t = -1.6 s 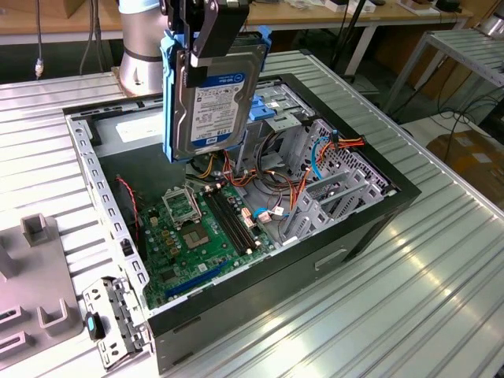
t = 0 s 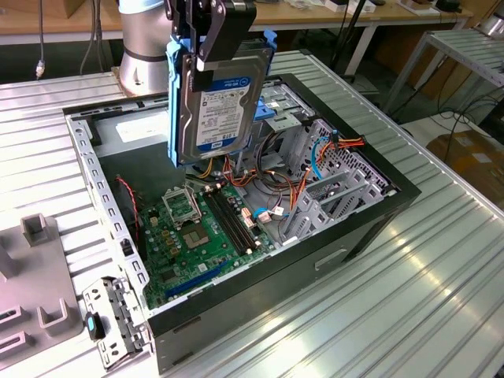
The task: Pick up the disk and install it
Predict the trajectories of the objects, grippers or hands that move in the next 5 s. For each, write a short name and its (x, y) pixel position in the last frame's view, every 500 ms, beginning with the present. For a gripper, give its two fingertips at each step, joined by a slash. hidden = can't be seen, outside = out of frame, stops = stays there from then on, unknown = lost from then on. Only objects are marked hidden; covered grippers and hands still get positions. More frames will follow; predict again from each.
hard disk in blue caddy: (218, 101) (222, 105) (225, 109) (233, 111) (240, 113) (247, 115) (254, 117) (261, 119) (267, 122) (274, 125) (283, 138)
gripper: (193, 76)/(205, 90) (195, 78)/(207, 92) (200, 83)/(212, 99) (206, 90)/(218, 106) (213, 94)/(226, 109) (224, 93)/(236, 108) (235, 91)/(248, 106) (245, 90)/(258, 105) (250, 93)/(263, 107) (257, 102)/(270, 117) (263, 110)/(277, 125)

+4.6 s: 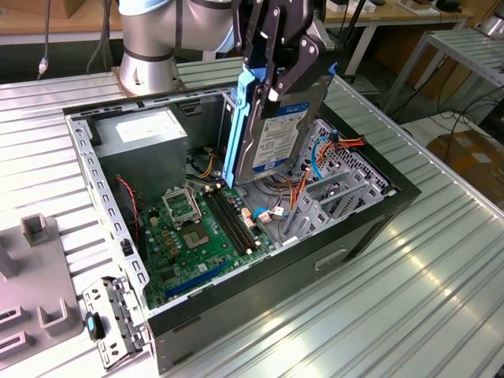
hard disk in blue caddy: (275, 125) (285, 142) (287, 145) (287, 145) (287, 145) (287, 145) (288, 144) (293, 143) (304, 141) (314, 138) (322, 136)
gripper: (258, 103)/(272, 119) (265, 113)/(280, 129) (270, 120)/(284, 136) (270, 120)/(284, 136) (270, 120)/(284, 137) (270, 120)/(284, 137) (270, 120)/(284, 137) (274, 119)/(289, 135) (286, 116)/(301, 132) (297, 114)/(312, 129) (306, 112)/(321, 126)

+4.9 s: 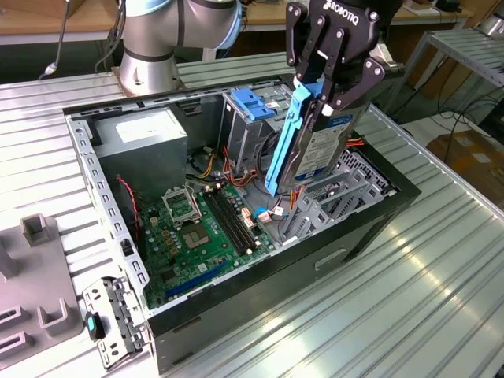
hard disk in blue caddy: (320, 136) (329, 134) (336, 134) (342, 135) (347, 136) (348, 136) (349, 137) (350, 138) stops
gripper: (304, 112)/(319, 127) (311, 110)/(326, 125) (318, 109)/(333, 123) (324, 110)/(339, 124) (330, 113)/(346, 127) (338, 113)/(354, 127) (343, 113)/(359, 127) (345, 113)/(360, 127) stops

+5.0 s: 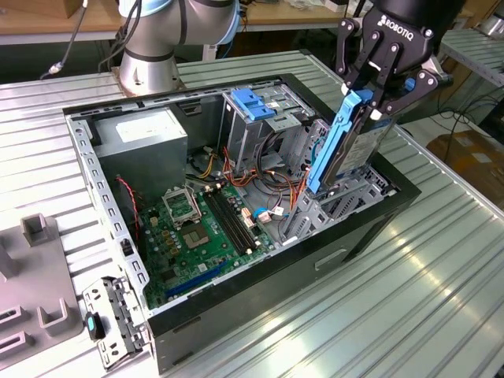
hard disk in blue caddy: (353, 139) (353, 141) (353, 143) (353, 144) (352, 146) (350, 149) (350, 151) (349, 152) (348, 154) (348, 156) (347, 158)
gripper: (348, 116)/(363, 129) (348, 118)/(363, 131) (348, 119)/(363, 132) (348, 120)/(363, 134) (347, 123)/(362, 136) (345, 126)/(360, 139) (345, 127)/(359, 141) (344, 128)/(359, 141) (343, 131)/(357, 144) (342, 134)/(356, 147) (341, 136)/(354, 150)

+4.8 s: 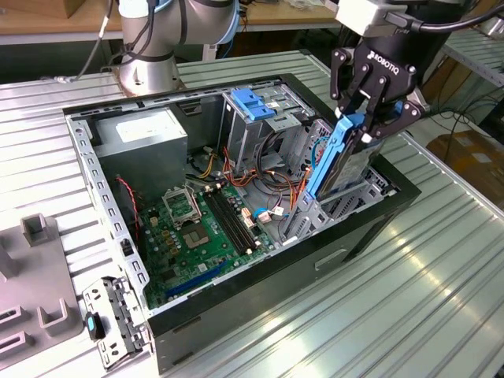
hard disk in blue caddy: (347, 158) (346, 160) (344, 162) (343, 164) (339, 173) (334, 181) (329, 190) (325, 199) stops
gripper: (341, 136)/(355, 149) (340, 138)/(354, 151) (338, 141)/(352, 154) (337, 144)/(351, 157) (335, 147)/(349, 160) (334, 149)/(348, 163) (331, 148)/(350, 167) (329, 156)/(344, 171) (335, 165)/(339, 169) (347, 164)/(347, 164) (347, 164)/(347, 164)

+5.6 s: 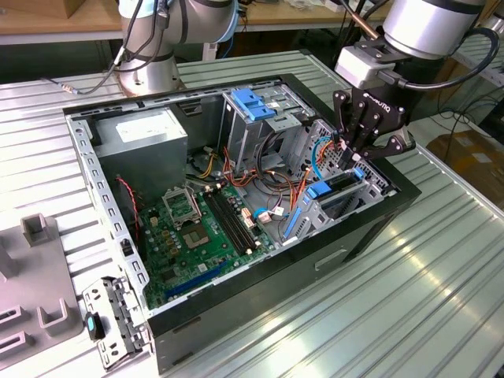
gripper: (347, 164)/(347, 164) (347, 164)/(347, 164) (348, 163)/(348, 164) (349, 162)/(349, 162) (351, 161)/(351, 161) (356, 159)/(356, 159) stops

